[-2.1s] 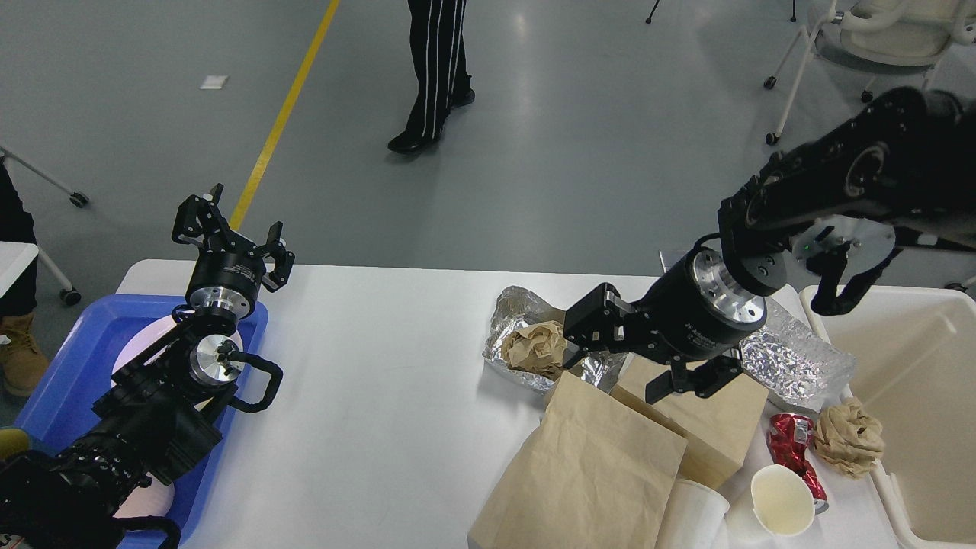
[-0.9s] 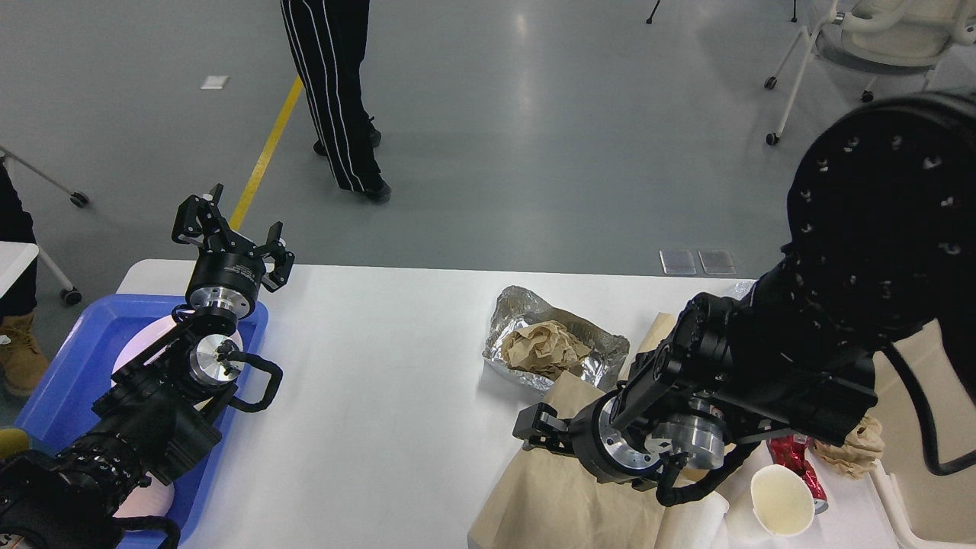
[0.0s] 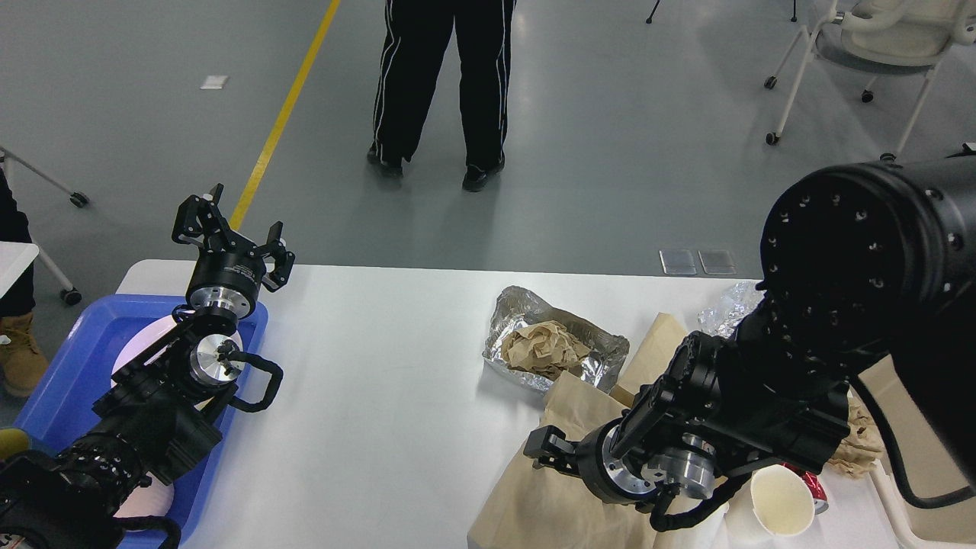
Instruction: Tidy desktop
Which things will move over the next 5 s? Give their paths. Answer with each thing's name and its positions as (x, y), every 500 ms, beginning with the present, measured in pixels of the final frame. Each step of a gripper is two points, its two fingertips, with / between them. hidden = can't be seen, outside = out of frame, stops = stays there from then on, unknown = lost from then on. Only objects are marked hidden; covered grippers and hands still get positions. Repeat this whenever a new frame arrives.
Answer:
large brown paper bag: (580, 480) (576, 483) (566, 479) (564, 479) (563, 480) (554, 495) (556, 500) (573, 453) (557, 364) (664, 280) (878, 279)
robot's right gripper: (537, 463)/(600, 494) (543, 454)/(603, 485) (513, 413)/(579, 439) (500, 428)/(565, 456) (503, 439)/(560, 471) (541, 494)/(555, 502) (548, 503)/(548, 503) (557, 469)/(557, 469) (549, 359)/(549, 359) (651, 272)/(651, 272) (890, 267)/(890, 267)

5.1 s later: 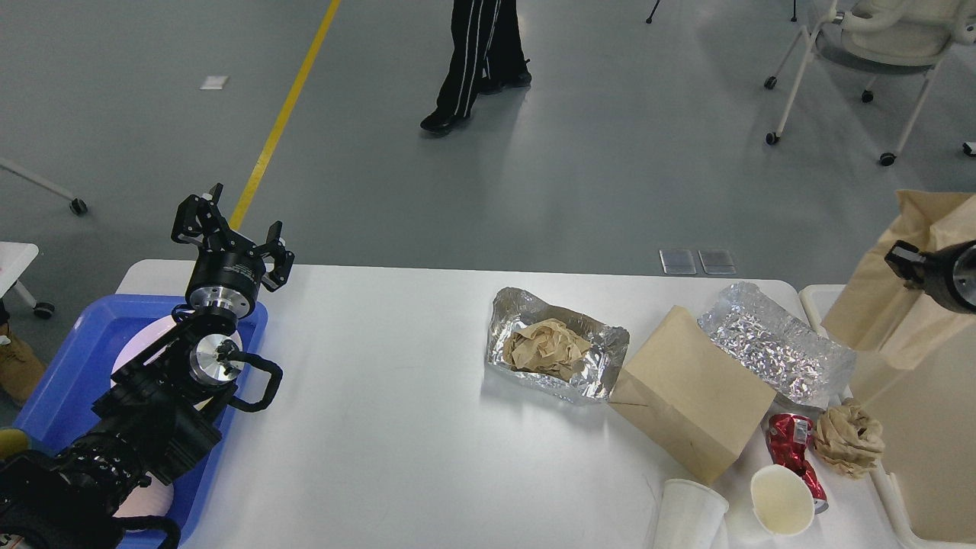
large brown paper bag: (912, 282) (942, 358) (920, 399) (915, 461) stops
brown paper bag: (692, 395) (692, 395) (692, 395) (692, 395) (692, 395) (692, 395) (692, 395) (692, 395) (689, 398) (683, 401) (731, 361)
robot's right gripper: (910, 279)/(910, 279) (970, 346)/(970, 346) (925, 340)/outside (880, 254)/(934, 292) (682, 116)/(733, 152) (598, 363)/(674, 363) (630, 335)/(698, 343) (635, 389)/(693, 373) (649, 412)/(674, 403) (668, 410)/(668, 410) (716, 366)/(716, 366)

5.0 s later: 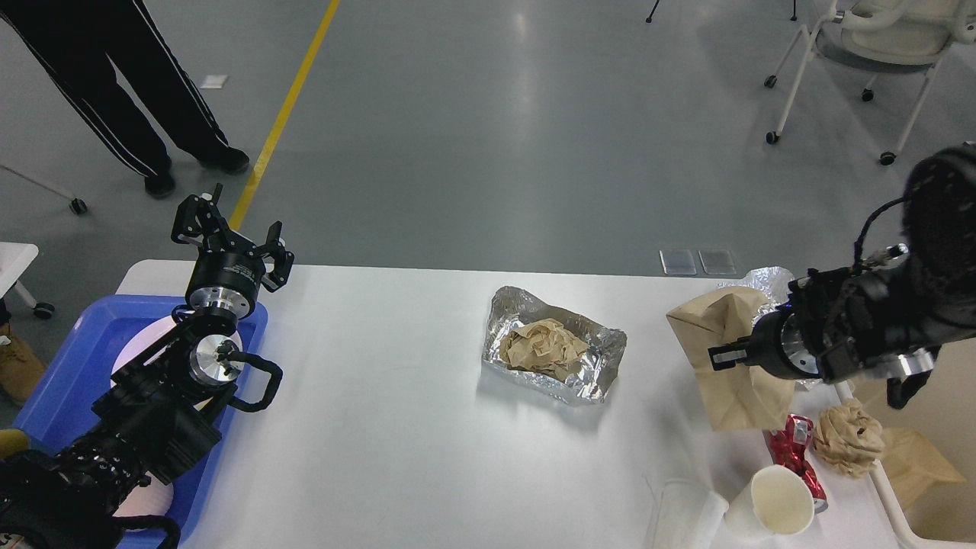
brown paper bag: (734, 358) (671, 333) (827, 228) (944, 256) (962, 324) (933, 493) stops
robot's right gripper: (720, 361)/(720, 361) (655, 323)/(655, 323) (802, 217)/(802, 217) outside (944, 293)/outside (947, 278)/outside (869, 136)/(927, 170) (646, 183)/(712, 213) (645, 316)/(716, 324) (800, 328)/(861, 354) (820, 348)/(877, 379)

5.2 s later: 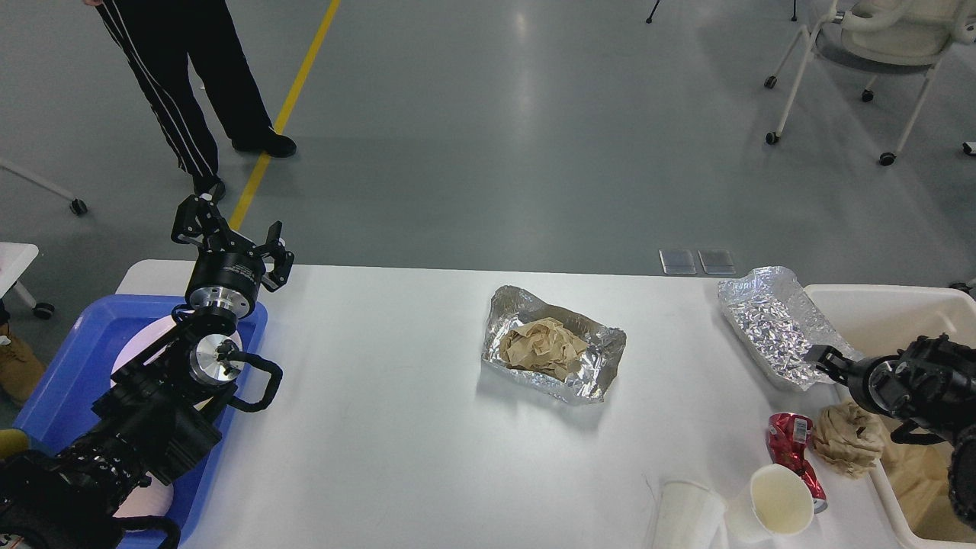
empty foil tray: (785, 329) (769, 322) (740, 307) (680, 292) (602, 335) (779, 285) (901, 326) (889, 363) (876, 396) stops
robot's right gripper: (822, 367)/(866, 393) (811, 369)/(811, 369) (804, 345)/(804, 345) (750, 139)/(750, 139) (659, 314)/(659, 314) (883, 272)/(883, 272) outside (956, 346)/outside (932, 222)/outside (711, 208)/(772, 237) (655, 327)/(718, 347)

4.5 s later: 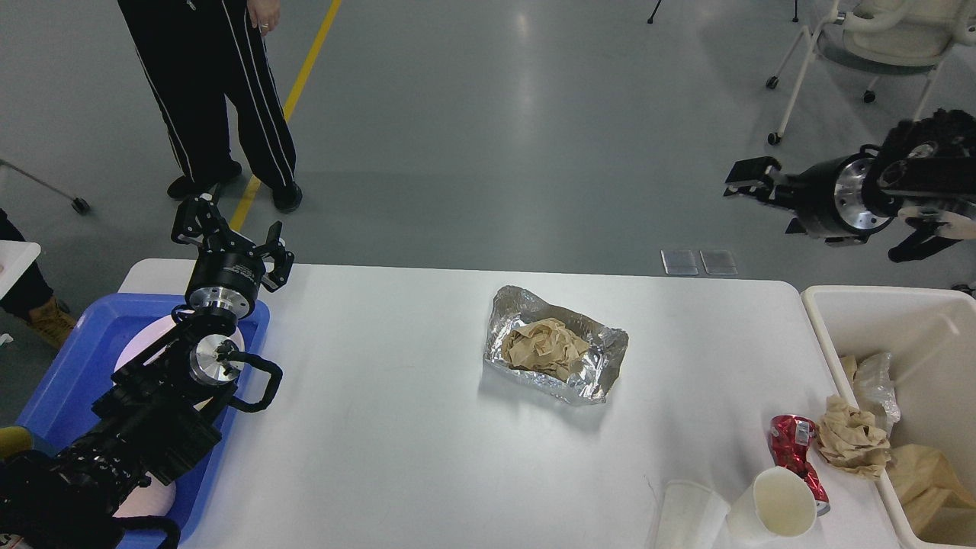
foil tray with crumpled brown paper: (555, 346) (555, 346) (555, 346) (555, 346) (564, 332) (577, 284) (623, 220) (736, 247) (842, 331) (894, 399) (886, 379)
robot's right gripper: (719, 200)/(779, 231) (654, 324)/(717, 343) (593, 362)/(646, 387) (615, 381)/(617, 382) (602, 389)/(602, 389) (647, 318)/(647, 318) (608, 262)/(608, 262) (974, 228)/(974, 228) outside outside (864, 193)/(912, 236)

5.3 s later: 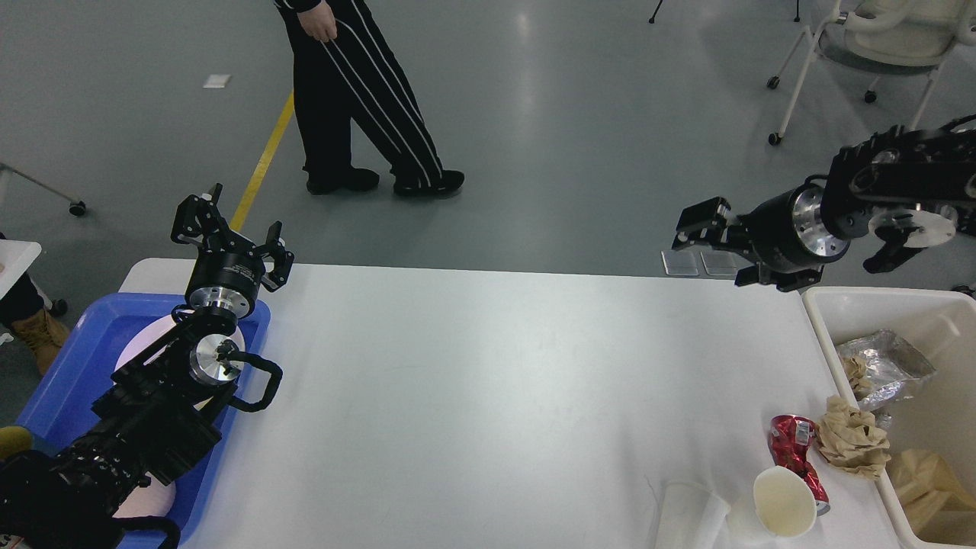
white paper cup: (689, 523) (689, 523) (689, 523) (642, 521) (587, 531) hidden hidden hidden hidden hidden hidden
white paper cup: (772, 505) (772, 505) (772, 505) (733, 512) (699, 514) (677, 498) (656, 482) (671, 498) (662, 504) (648, 500) (645, 509)
robot's right gripper: (684, 234)/(742, 266) (742, 374)/(811, 397) (832, 469)/(904, 511) (801, 491)/(862, 538) (784, 479)/(841, 525) (781, 484)/(836, 534) (769, 485)/(822, 535) (710, 465)/(758, 511) (684, 473)/(730, 518) (683, 459)/(727, 508) (633, 479)/(677, 523)

